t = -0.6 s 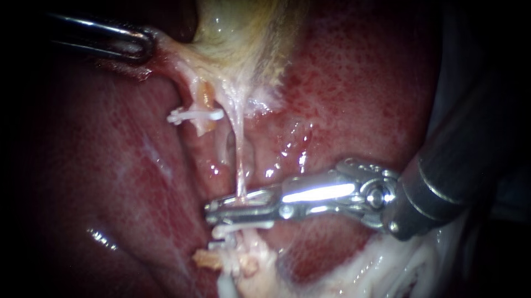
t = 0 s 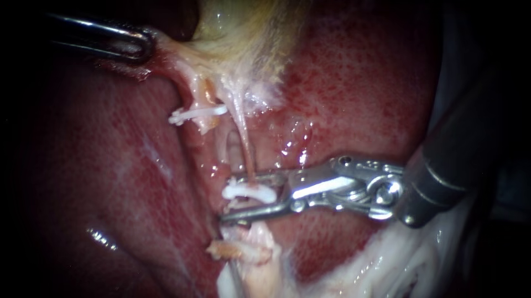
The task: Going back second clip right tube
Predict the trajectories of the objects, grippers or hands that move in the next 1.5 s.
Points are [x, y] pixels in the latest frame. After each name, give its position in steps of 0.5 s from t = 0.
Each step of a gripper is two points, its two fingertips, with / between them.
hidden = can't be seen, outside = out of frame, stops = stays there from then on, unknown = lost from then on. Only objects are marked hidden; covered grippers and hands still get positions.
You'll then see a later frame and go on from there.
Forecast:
left gripper: [154, 40]/[149, 52] [153, 41]/[148, 54] [168, 53]/[163, 65] [183, 65]/[178, 76]
right gripper: [229, 180]/[222, 219] [268, 170]/[263, 215] [300, 154]/[297, 204] [332, 138]/[330, 192]

